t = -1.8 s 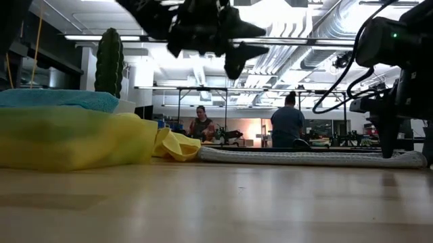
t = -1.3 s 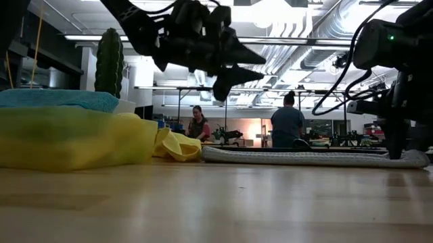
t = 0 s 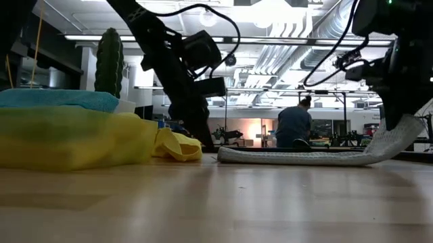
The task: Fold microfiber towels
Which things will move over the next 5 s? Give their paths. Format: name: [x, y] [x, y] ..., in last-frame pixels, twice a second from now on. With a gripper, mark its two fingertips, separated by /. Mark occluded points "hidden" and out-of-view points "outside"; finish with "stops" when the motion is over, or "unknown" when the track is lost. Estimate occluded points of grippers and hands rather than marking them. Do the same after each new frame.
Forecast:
gray microfiber towel: [323, 154] [319, 153] [304, 150] [288, 148] [277, 146] [272, 153] [272, 153] [272, 153] [272, 153] [272, 153] [260, 128]
robot's left gripper: [213, 148]/[213, 148] [220, 161]/[220, 161] [225, 160]/[225, 160] [225, 160]/[225, 160] [225, 160]/[225, 160] [221, 150]/[221, 150] [229, 96]/[229, 96] [245, 81]/[245, 81] [254, 111]/[252, 111] [248, 149]/[246, 161] [243, 151]/[243, 152]
robot's right gripper: [393, 131]/[393, 131] [381, 116]/[381, 116] [327, 117]/[327, 117] [264, 128]/[264, 128] [248, 125]/[251, 128] [249, 101]/[265, 120] [313, 120]/[333, 135] [305, 118]/[323, 136] [316, 102]/[332, 120] [321, 106]/[337, 122] [321, 105]/[337, 122]

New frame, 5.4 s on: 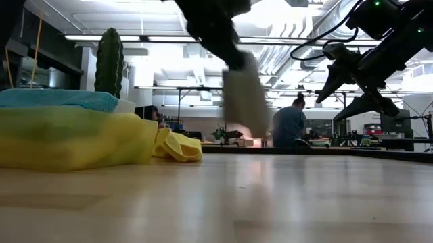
gray microfiber towel: [245, 96] [147, 58] [169, 76] [131, 97] [122, 100] [113, 104] [108, 105] stops
robot's left gripper: [247, 74]/[247, 74] [157, 36]/[157, 36] [156, 54]/[156, 54] [124, 70]/[124, 70] [93, 76]/[93, 76] [71, 91]/[71, 91] [78, 101]/[64, 101] [126, 40]/[113, 28] [98, 60]/[98, 60] [125, 117]/[125, 117] [159, 116]/[159, 116]
robot's right gripper: [317, 103]/[333, 120] [317, 103]/[333, 119] [317, 103]/[333, 120] [317, 103]/[333, 120] [317, 104]/[334, 120] [317, 104]/[334, 120] [318, 103]/[335, 121] [302, 86]/[310, 107] [276, 94]/[276, 95] [278, 95]/[278, 95] [280, 97]/[280, 97]

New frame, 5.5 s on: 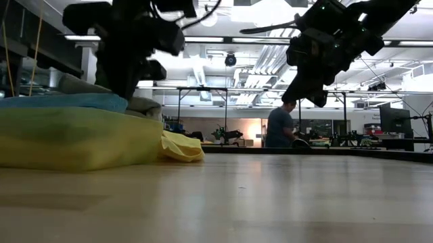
gray microfiber towel: [108, 103] [120, 103] [132, 103] [134, 103] [134, 103] [134, 104] [134, 104] [122, 103] [113, 102] [106, 100] [100, 98]
translucent plastic bin of towels: [71, 138] [80, 138] [88, 139] stops
blue microfiber towel: [59, 105] [75, 106] [91, 106] [95, 107] [95, 107] [95, 107] [95, 107] [95, 107] [94, 107] stops
robot's left gripper: [121, 103]/[121, 103] [133, 128]/[133, 128] [174, 116]/[174, 116] [134, 54]/[133, 53] [99, 80]/[87, 74] [96, 101]/[84, 99] [102, 102]/[101, 102] [92, 93]/[92, 93] [79, 98]/[79, 98] [55, 98]/[54, 98] [57, 84]/[37, 80]
robot's right gripper: [283, 100]/[283, 100] [285, 102]/[285, 102] [284, 101]/[284, 101] [277, 94]/[277, 94] [280, 100]/[280, 100] stops

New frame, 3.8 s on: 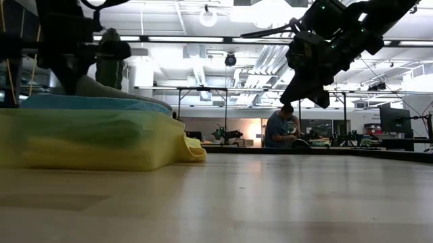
gray microfiber towel: [115, 103] [109, 101] [103, 99] [99, 98] stops
yellow microfiber towel: [166, 144] [166, 144] [166, 144] [167, 144] [167, 144] [168, 144] [173, 142] [214, 119] [287, 129] [337, 151] [337, 151]
robot's left gripper: [78, 103]/[77, 103] [75, 85]/[75, 85] [58, 99]/[46, 99] [115, 35]/[100, 25] [166, 120]/[166, 120] [159, 137]/[156, 137] [163, 137]/[163, 137] [213, 82]/[213, 82] [278, 83]/[278, 83] [301, 87]/[305, 83] [263, 106]/[261, 101]
robot's right gripper: [282, 101]/[282, 101] [282, 101]/[282, 101] [281, 102]/[281, 102] [281, 102]/[281, 102] [281, 104]/[281, 104] [280, 105]/[280, 105] [280, 105]/[280, 105] [282, 79]/[282, 79] [298, 48]/[298, 48] [303, 57]/[303, 57] [304, 59]/[304, 59]

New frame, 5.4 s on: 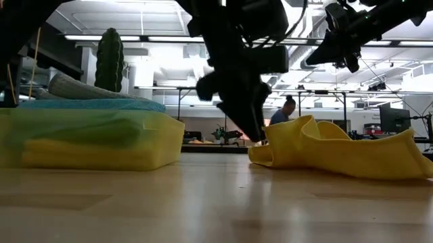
yellow microfiber towel: [337, 151] [310, 139] [282, 128] [265, 125] [263, 134] [262, 138] [262, 138] [262, 138] [262, 131] [262, 123] [268, 109]
robot's left gripper: [263, 136]/[258, 138] [259, 150]/[255, 154] [264, 59]/[264, 59] [247, 60]/[247, 60] [239, 80]/[239, 80] [237, 82]/[237, 82] [240, 80]/[240, 80] [240, 80]/[240, 80] [237, 80]/[237, 80] [222, 80]/[222, 80] [217, 66]/[217, 66]
robot's right gripper: [306, 63]/[306, 63] [307, 65]/[307, 65] [303, 59]/[303, 59] [301, 44]/[301, 45] [277, 75]/[276, 85] [224, 112]/[226, 115] [204, 151]/[207, 149] [210, 161]/[215, 159] [224, 156]/[225, 156] [286, 76]/[286, 76] [312, 51]/[312, 51]

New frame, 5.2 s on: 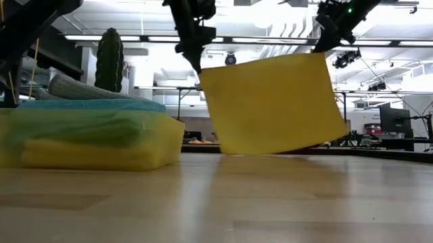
yellow microfiber towel: [272, 103] [261, 103] [255, 109] [265, 124] [269, 133] [272, 133] [275, 133] [272, 130] [245, 112] [233, 113] [240, 130]
robot's left gripper: [201, 72]/[201, 72] [193, 69]/[193, 69] [189, 70]/[189, 70] [203, 85]/[203, 85] [192, 120]/[192, 120] [187, 127]/[187, 127] [194, 127]/[194, 127] [200, 94]/[200, 94] [175, 63]/[175, 63] [176, 85]/[176, 85] [163, 123]/[163, 123]
robot's right gripper: [313, 55]/[313, 55] [312, 60]/[312, 60] [307, 69]/[307, 69] [313, 86]/[313, 86] [329, 96]/[329, 96] [348, 104]/[348, 104] [357, 114]/[357, 114] [320, 86]/[320, 86] [285, 64]/[285, 64] [288, 90]/[288, 90] [325, 122]/[325, 122]

